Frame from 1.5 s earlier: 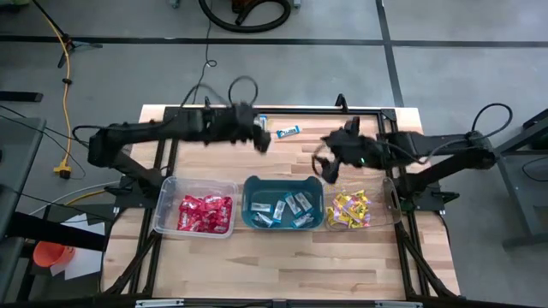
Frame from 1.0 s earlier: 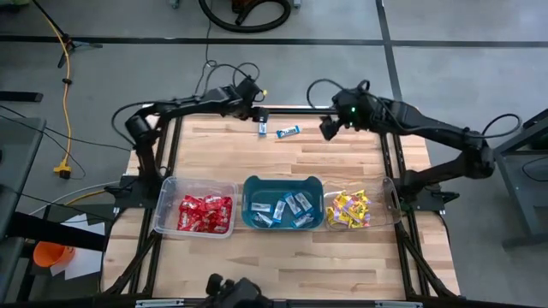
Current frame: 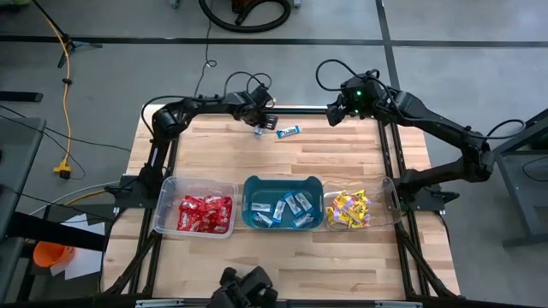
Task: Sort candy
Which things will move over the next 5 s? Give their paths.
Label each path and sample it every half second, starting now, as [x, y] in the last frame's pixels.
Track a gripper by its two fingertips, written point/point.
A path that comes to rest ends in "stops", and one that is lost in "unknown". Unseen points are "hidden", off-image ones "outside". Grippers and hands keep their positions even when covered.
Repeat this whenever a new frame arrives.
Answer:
blue and white wrapped candy: [260, 127] [262, 150] [265, 174] [275, 185] [281, 192] stops
blue and white wrapped candy: [288, 132] [288, 132] [288, 132] [288, 132] [288, 132] [288, 132] [288, 132] [288, 132] [292, 128] [299, 137] [300, 137]
robot's left gripper: [261, 124]/[265, 125] [270, 110]/[270, 110] [268, 174]/[268, 175] [273, 182]/[272, 190] [253, 133]/[257, 143] [250, 126]/[254, 135] [249, 127]/[253, 137] [248, 128]/[252, 137] [235, 106]/[240, 115] [237, 98]/[242, 108] [243, 101]/[248, 110]
robot's right gripper: [328, 106]/[341, 98] [328, 107]/[341, 98] [327, 104]/[338, 93] [324, 107]/[333, 96] [300, 115]/[309, 109] [289, 117]/[299, 114] [289, 135]/[293, 124] [293, 136]/[294, 127] [294, 126]/[294, 126] [290, 126]/[290, 126] [295, 138]/[295, 138]

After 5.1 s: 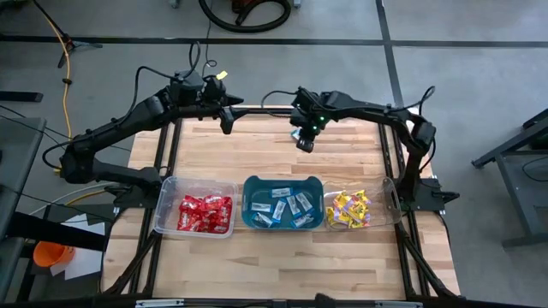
blue and white wrapped candy: [300, 137] [299, 137] [299, 138] [299, 147] [301, 171] [300, 192] [291, 195] [281, 199] [276, 201] stops
robot's left gripper: [243, 101]/[248, 110] [243, 101]/[248, 110] [243, 101]/[248, 110] [245, 103]/[249, 113] [270, 121]/[271, 132] [279, 146]/[280, 157] [259, 137]/[262, 149] [240, 145]/[241, 153] [217, 154]/[217, 154] stops
robot's right gripper: [300, 139]/[300, 139] [301, 136]/[306, 129] [300, 146]/[308, 138] [308, 149]/[308, 148] [312, 162]/[312, 162] [303, 195]/[303, 194] [300, 201]/[299, 187] [313, 196]/[312, 186] [317, 192]/[317, 192] [343, 189]/[343, 189] [345, 191]/[345, 191]

